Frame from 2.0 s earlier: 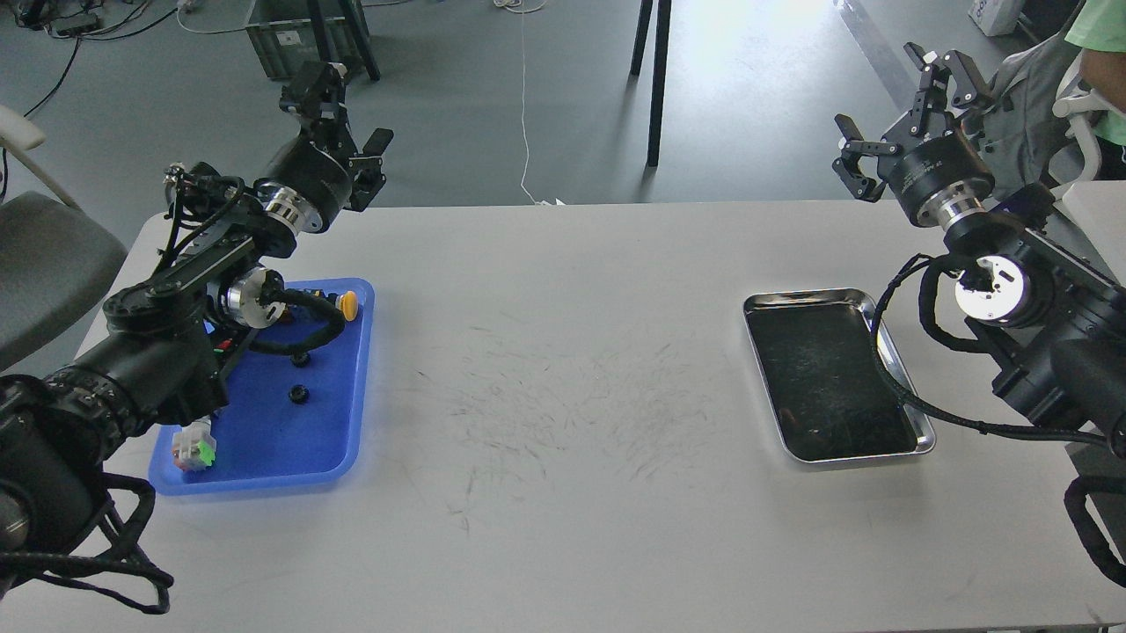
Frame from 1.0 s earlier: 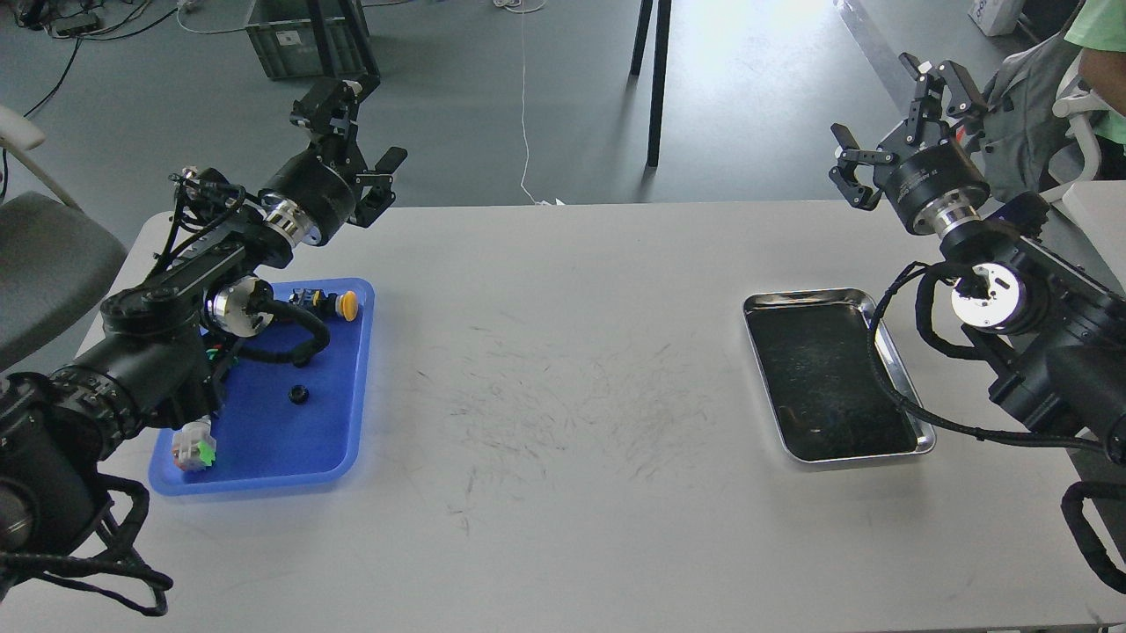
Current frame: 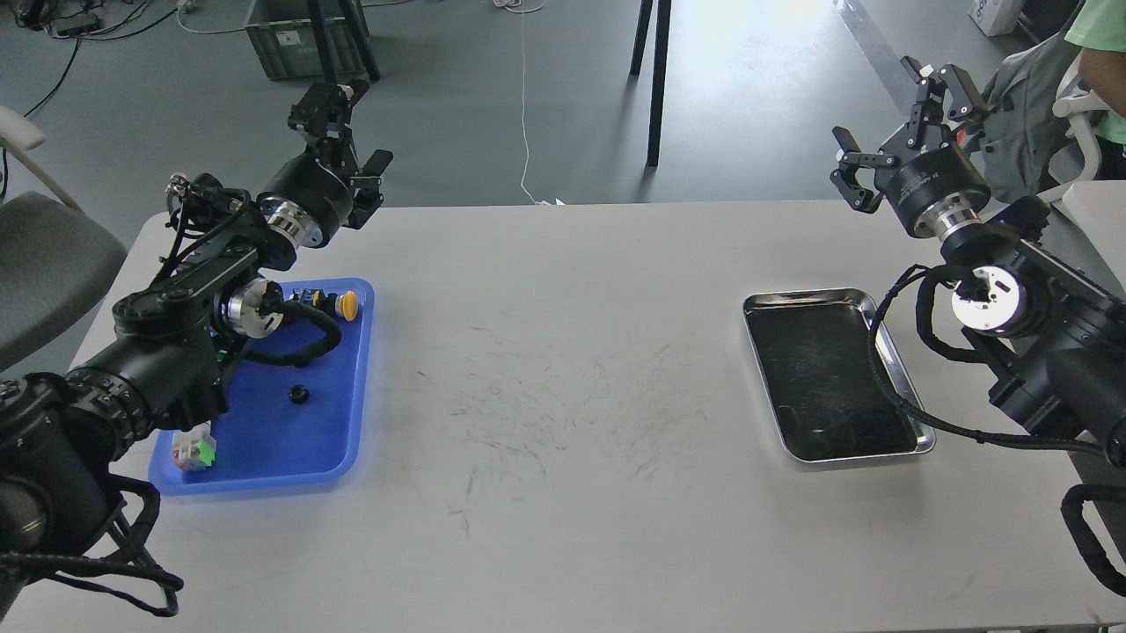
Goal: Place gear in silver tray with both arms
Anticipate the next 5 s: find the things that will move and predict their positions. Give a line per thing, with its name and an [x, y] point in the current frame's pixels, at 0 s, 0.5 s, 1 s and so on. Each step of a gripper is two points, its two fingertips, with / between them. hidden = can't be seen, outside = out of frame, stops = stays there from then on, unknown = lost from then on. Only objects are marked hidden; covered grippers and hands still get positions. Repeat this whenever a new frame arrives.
robot's left gripper: [360, 87]/[385, 152] [341, 86]/[369, 151] [328, 88]/[344, 151] [306, 61]/[338, 127] [320, 15]/[360, 85] [331, 62]/[326, 124] [317, 180]/[282, 217] [346, 295]/[295, 284] [335, 344]/[285, 320] [329, 355]/[282, 333] [333, 361]/[293, 341]

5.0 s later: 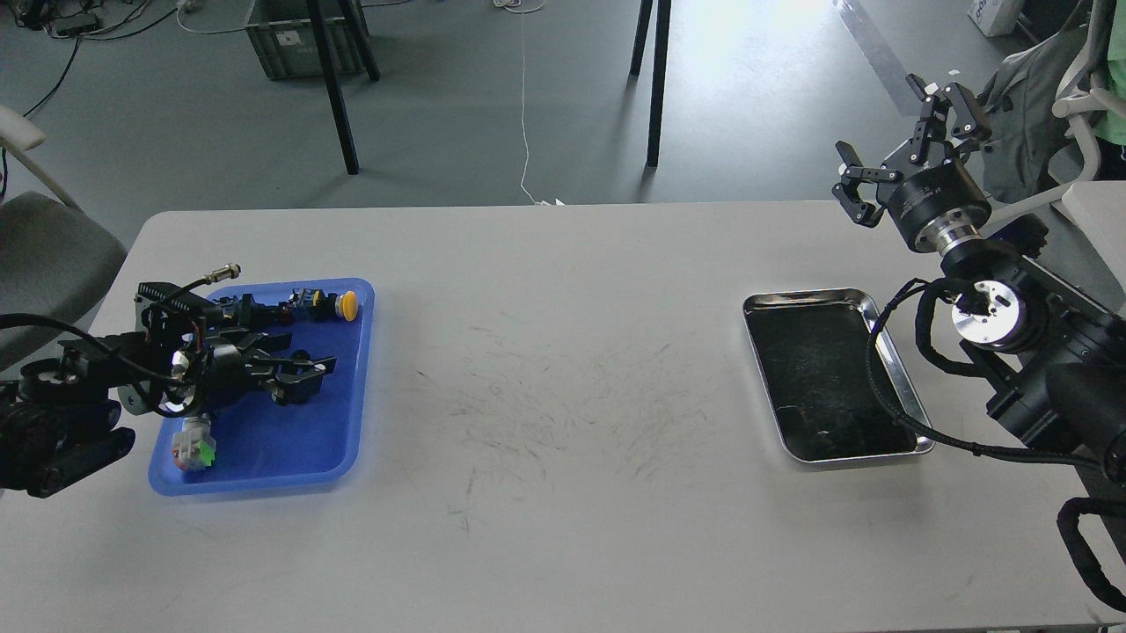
small black gear: [301, 359] [301, 359] [301, 359] [301, 359] [304, 355] [299, 347] [346, 244] [546, 252] [612, 327] [623, 365] [642, 379]
robot's left gripper: [333, 362]/[292, 342] [333, 365]/[295, 346] [326, 370]/[297, 355] [320, 359]/[302, 350] [323, 362]/[309, 355] [310, 349]/[296, 343] [352, 243]/[338, 237] [568, 246]/[556, 236] [654, 358]/[642, 346] [628, 370]/[615, 359] [636, 377]/[618, 360]

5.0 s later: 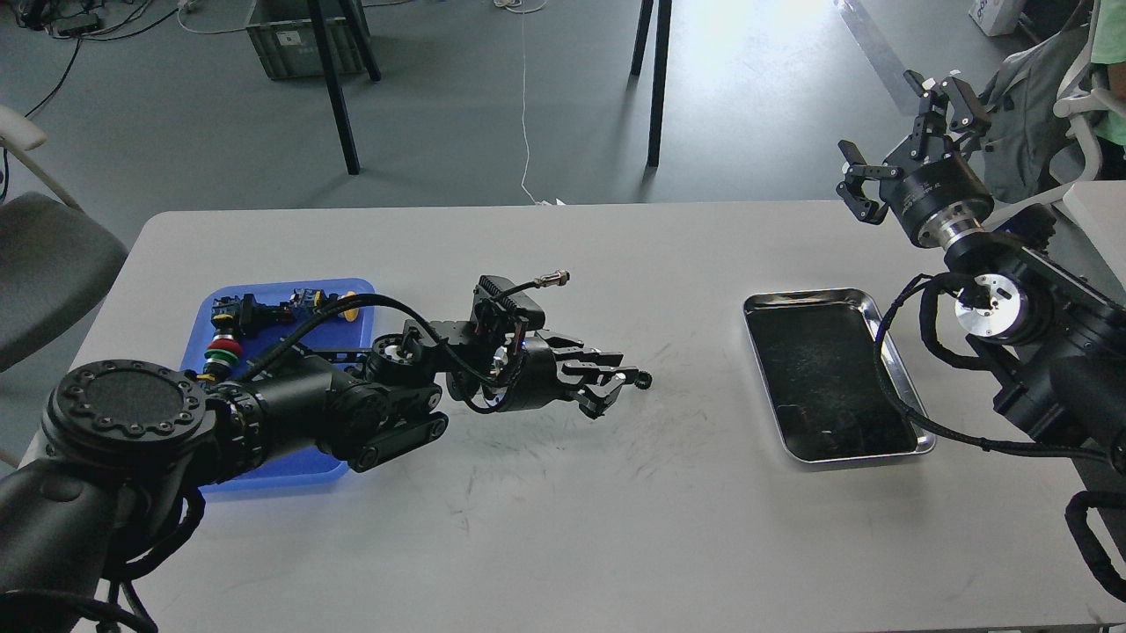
robot's left gripper: [636, 377]/[617, 360] [665, 323]/[627, 302] [586, 118]/[535, 126] [353, 12]/[320, 54] [292, 46]/[288, 107] [294, 46]/[306, 114] [283, 34]/[302, 105] [281, 32]/[304, 104] [283, 28]/[308, 101] [285, 38]/[315, 110] [269, 36]/[306, 107]
robot's right gripper: [910, 77]/[848, 140] [908, 79]/[849, 143] [868, 62]/[829, 134] [823, 57]/[809, 129] [737, 115]/[756, 171] [640, 224]/[686, 242] [608, 316]/[656, 297] [603, 385]/[643, 345] [607, 391]/[644, 346] [614, 393]/[649, 347] [621, 395]/[655, 350]

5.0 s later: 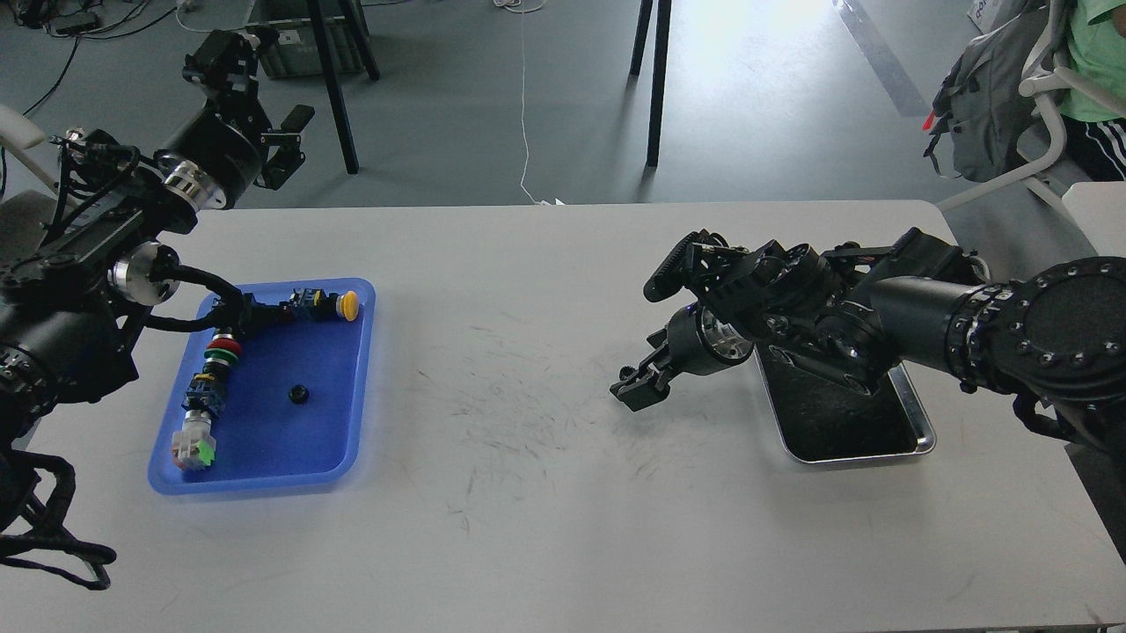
small black gear: [628, 375] [628, 375] [628, 375] [628, 374] [638, 357] [686, 286] [802, 279] [856, 328] [834, 338] [820, 349] [811, 359]
robot's left gripper: [269, 36]/[306, 107] [249, 30]/[293, 101] [245, 36]/[290, 106] [245, 37]/[290, 107] [246, 44]/[290, 113] [256, 50]/[301, 117] [269, 54]/[315, 121] [276, 59]/[321, 125] [270, 61]/[315, 127] [264, 63]/[309, 129] [238, 62]/[289, 126]
robot's right gripper: [621, 395]/[655, 350] [620, 396]/[649, 355] [623, 391]/[643, 362] [623, 383]/[634, 367] [631, 373]/[632, 372] [679, 293]/[680, 292] [799, 280]/[800, 279] [855, 335]/[856, 334] [832, 338]/[833, 336] [817, 353]/[832, 334] [807, 345]/[827, 321]

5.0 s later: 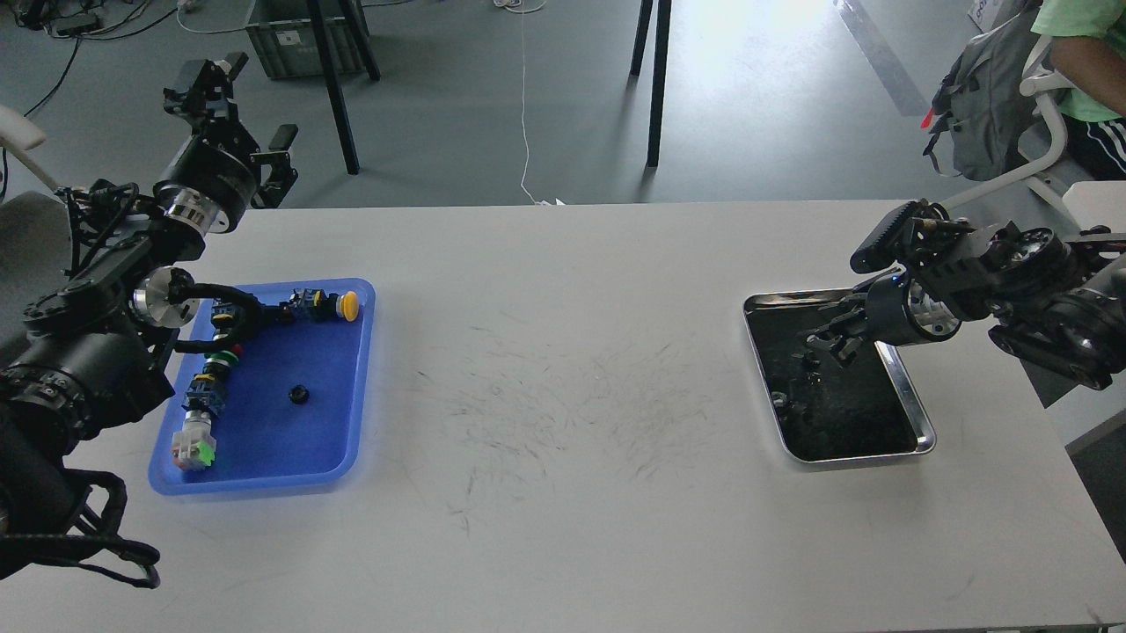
robot's left gripper: [238, 62]/[288, 127] [232, 73]/[291, 132] [230, 73]/[292, 131] [272, 78]/[331, 136] [281, 78]/[319, 142] [269, 75]/[304, 140] [319, 124]/[314, 184] [344, 160]/[317, 204] [353, 231]/[310, 246] [332, 330]/[283, 322] [331, 385]/[283, 364]
robot's right gripper: [806, 344]/[827, 321] [774, 289]/[813, 259] [743, 225]/[788, 214] [744, 122]/[779, 143] [763, 103]/[790, 135] [768, 108]/[794, 141] [788, 103]/[809, 144] [791, 113]/[810, 155] [794, 113]/[813, 156] stops

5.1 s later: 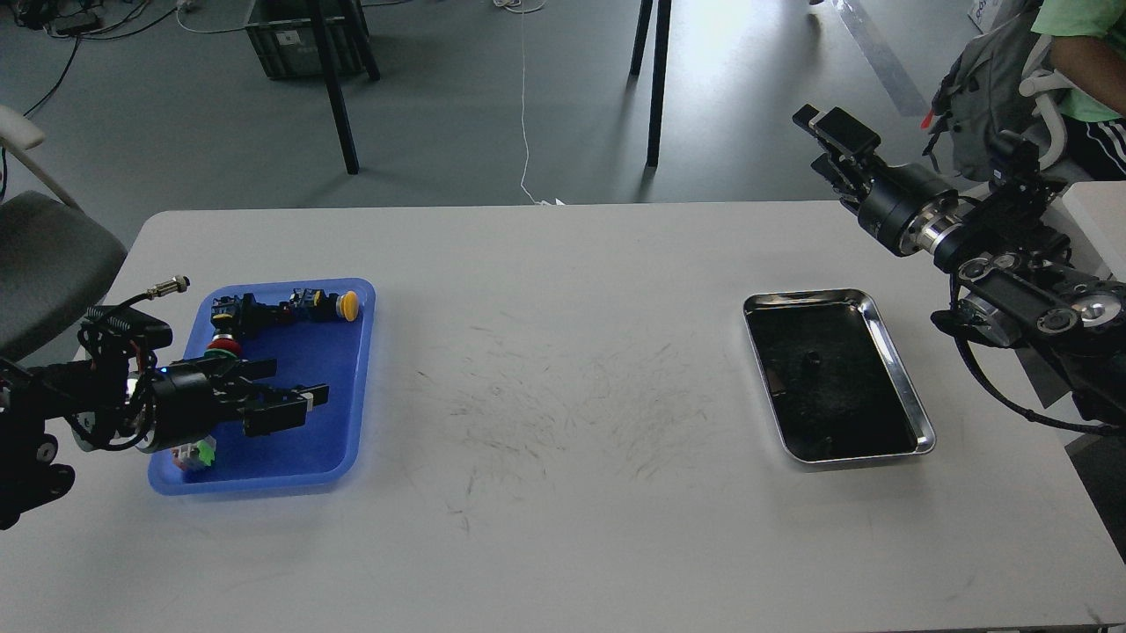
small black gear: [299, 394] [299, 394] [299, 394] [299, 394] [299, 394] [299, 392] [299, 390] [302, 371] [349, 298] [488, 300] [586, 346]
robot's left gripper: [325, 390]/[278, 368] [337, 396]/[294, 371] [331, 398]/[297, 373] [318, 406]/[293, 388] [311, 396]/[284, 380] [319, 396]/[295, 380] [314, 396]/[298, 385] [309, 390]/[297, 382] [348, 293]/[335, 286] [504, 305]/[493, 295] [633, 372]/[622, 359]
robot's right gripper: [802, 116]/[818, 160] [831, 109]/[819, 167] [825, 102]/[805, 162] [834, 93]/[809, 153] [835, 91]/[808, 152] [836, 93]/[810, 153] [835, 95]/[810, 155] [833, 100]/[808, 160] [847, 77]/[817, 139] [818, 67]/[783, 129] [814, 69]/[781, 132]

